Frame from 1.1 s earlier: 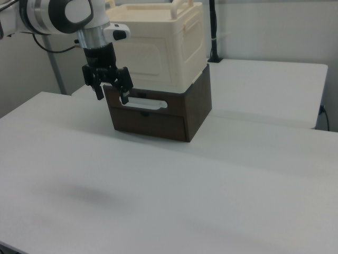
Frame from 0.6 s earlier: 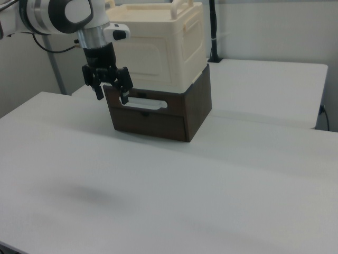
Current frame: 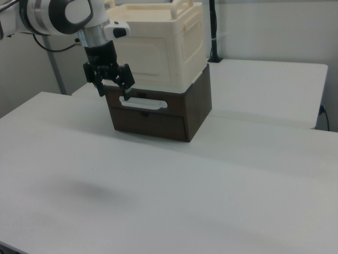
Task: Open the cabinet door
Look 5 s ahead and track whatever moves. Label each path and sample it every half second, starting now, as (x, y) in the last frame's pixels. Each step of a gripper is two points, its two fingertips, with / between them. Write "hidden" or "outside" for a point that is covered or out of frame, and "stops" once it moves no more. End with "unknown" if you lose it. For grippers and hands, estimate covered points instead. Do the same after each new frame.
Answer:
cream cabinet door with orange handle: (137, 59) (137, 59) (137, 59) (137, 59) (137, 59) (137, 59) (137, 59) (138, 61) (139, 63) (138, 67) (137, 70)
gripper: (127, 99)/(104, 96) (123, 78)/(101, 76) (114, 63)/(94, 59) (116, 54)/(96, 52) (111, 54)/(95, 54) (110, 54)/(99, 53) (108, 53)/(103, 53) (107, 53)/(104, 53) (106, 60)/(103, 60) (113, 75)/(98, 74) (115, 61)/(92, 64)

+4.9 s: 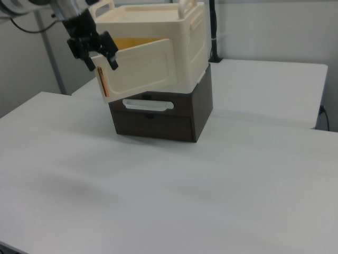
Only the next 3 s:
cream cabinet door with orange handle: (137, 69) (138, 71) (141, 73) (144, 75) (154, 77) (168, 78) (177, 79)
gripper: (115, 68)/(95, 70) (108, 53)/(84, 54) (94, 57)/(70, 57) (109, 67)/(85, 67) (123, 86)/(99, 84) (124, 99)/(100, 98) (129, 105)/(105, 103)

